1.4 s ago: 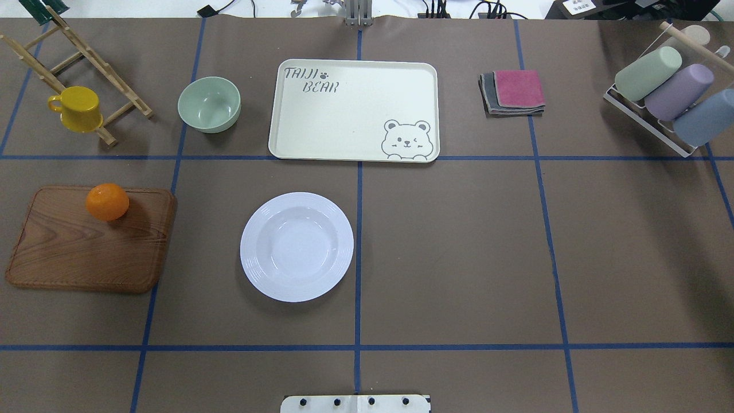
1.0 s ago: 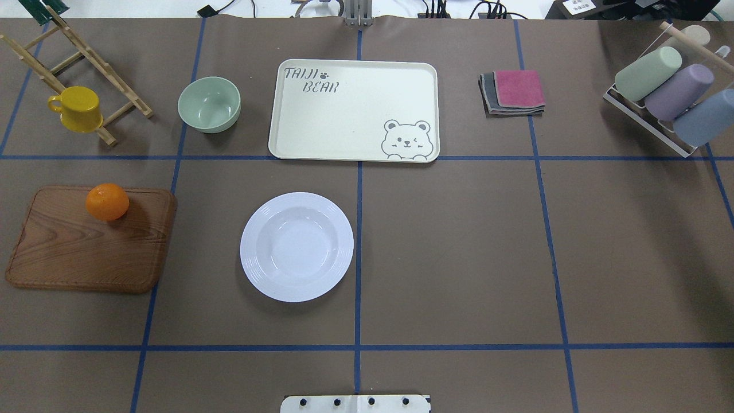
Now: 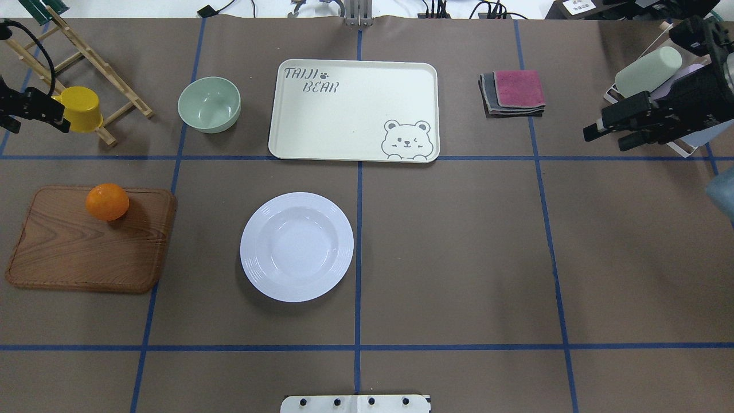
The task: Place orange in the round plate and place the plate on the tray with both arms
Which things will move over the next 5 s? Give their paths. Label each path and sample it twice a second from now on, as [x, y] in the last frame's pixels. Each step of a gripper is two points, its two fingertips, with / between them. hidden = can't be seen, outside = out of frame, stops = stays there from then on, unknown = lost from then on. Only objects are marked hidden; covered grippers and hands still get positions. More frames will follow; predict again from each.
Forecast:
orange: [107, 202] [107, 202] [107, 202] [108, 202] [111, 202] [137, 204] [202, 210] [257, 225] [278, 237] stops
robot's left gripper: [18, 128]/[65, 129] [56, 154]/[100, 153] [68, 174]/[112, 172] [75, 191]/[118, 188] [91, 204]/[130, 200] [106, 199]/[139, 195] [170, 190]/[205, 183] [243, 226]/[278, 219] [261, 237]/[296, 230] [258, 233]/[300, 226] [257, 225]/[300, 217]
robot's right gripper: [582, 137]/[615, 146] [448, 139]/[476, 169] [413, 154]/[441, 185] [401, 166]/[429, 195] [396, 171]/[425, 200] [383, 188]/[411, 215] [351, 227]/[378, 244] [349, 236]/[377, 251] [338, 235]/[367, 249] [329, 234]/[359, 248] [317, 237]/[346, 250]

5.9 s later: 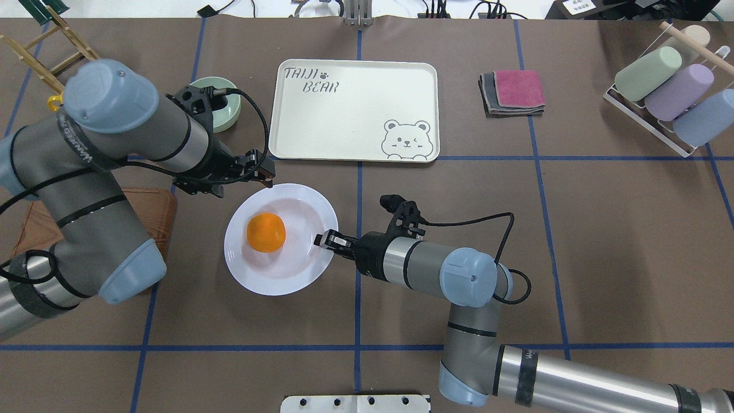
orange: [266, 233] [258, 208] [289, 116] [318, 85] [334, 85] [348, 86] stops
white round plate: [281, 239] [282, 217] [309, 131] [335, 98] [348, 100] [359, 102] stops
robot's left gripper: [223, 192]/[268, 184] [207, 174]/[252, 165] [159, 146]/[204, 144] [141, 140]/[186, 141] [140, 140]/[185, 141] [137, 139]/[182, 140] [121, 138]/[166, 142] [24, 135]/[68, 151] outside outside outside
robot's right gripper: [315, 239]/[319, 241] [314, 225]/[317, 227] [340, 142]/[343, 145] [363, 111]/[366, 114] [381, 106]/[387, 115] [391, 113]/[418, 138] [442, 112]/[474, 137] [562, 124]/[597, 129] [690, 128]/[731, 125] outside outside

